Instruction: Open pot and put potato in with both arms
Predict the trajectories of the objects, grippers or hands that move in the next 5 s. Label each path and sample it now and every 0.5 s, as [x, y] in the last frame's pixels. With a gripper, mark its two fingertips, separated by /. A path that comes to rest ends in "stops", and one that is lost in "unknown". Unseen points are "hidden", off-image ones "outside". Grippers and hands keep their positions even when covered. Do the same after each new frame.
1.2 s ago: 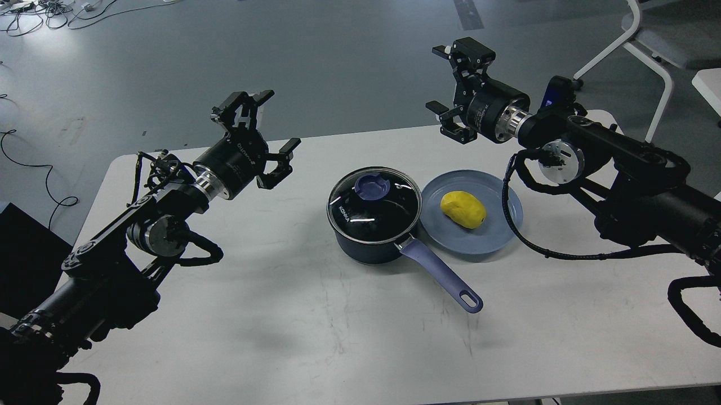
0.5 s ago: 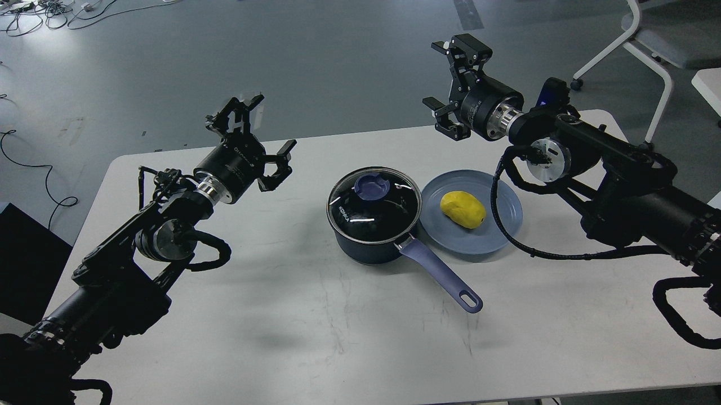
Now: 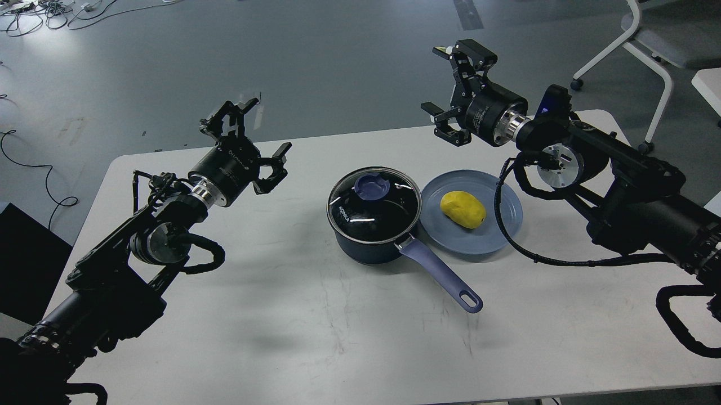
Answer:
glass lid with blue knob: [374, 204] [374, 204] [374, 204] [374, 204] [374, 204] [374, 204] [374, 204] [374, 204] [374, 204] [374, 204] [343, 175]
robot's left gripper: [254, 99]/[287, 139] [254, 97]/[287, 137] [249, 87]/[279, 128] [360, 123]/[333, 118] [416, 170]/[386, 136] [407, 195]/[381, 160] [406, 194]/[378, 161] [403, 199]/[375, 168] [398, 200]/[375, 175] [394, 197]/[378, 178] [389, 152]/[371, 136]
robot's right gripper: [433, 48]/[420, 101] [447, 47]/[434, 99] [484, 41]/[467, 92] [562, 53]/[534, 102] [579, 61]/[551, 108] [585, 65]/[557, 112] [584, 73]/[557, 119] [585, 74]/[558, 120] [586, 75]/[559, 122] [592, 80]/[566, 126] [593, 80]/[567, 126]

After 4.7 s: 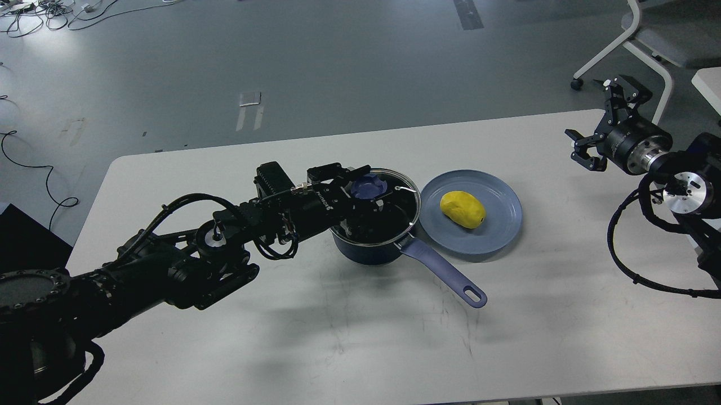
glass lid with blue knob: [373, 205] [315, 145] [292, 194] [272, 241] stops
yellow potato: [463, 209] [463, 209] [463, 209] [463, 209] [463, 209] [463, 209] [463, 209] [463, 209] [455, 184] [443, 148] [395, 170]
robot's left gripper: [395, 197]/[379, 179] [336, 130]/[317, 115] [267, 200]/[248, 190] [289, 225]/[270, 215] [290, 228]/[260, 214] [276, 183]/[243, 179] [222, 35]/[204, 62] [202, 11]/[202, 52] [201, 18]/[200, 58] [198, 23]/[196, 62] [202, 25]/[200, 64]
robot's right gripper: [594, 80]/[567, 126] [591, 77]/[565, 123] [581, 80]/[556, 126] [584, 79]/[559, 126] [579, 74]/[556, 121] [537, 69]/[531, 116] [485, 172]/[518, 163] [449, 204]/[477, 183] [448, 217]/[464, 203] [430, 160]/[443, 150] [354, 184]/[373, 163]

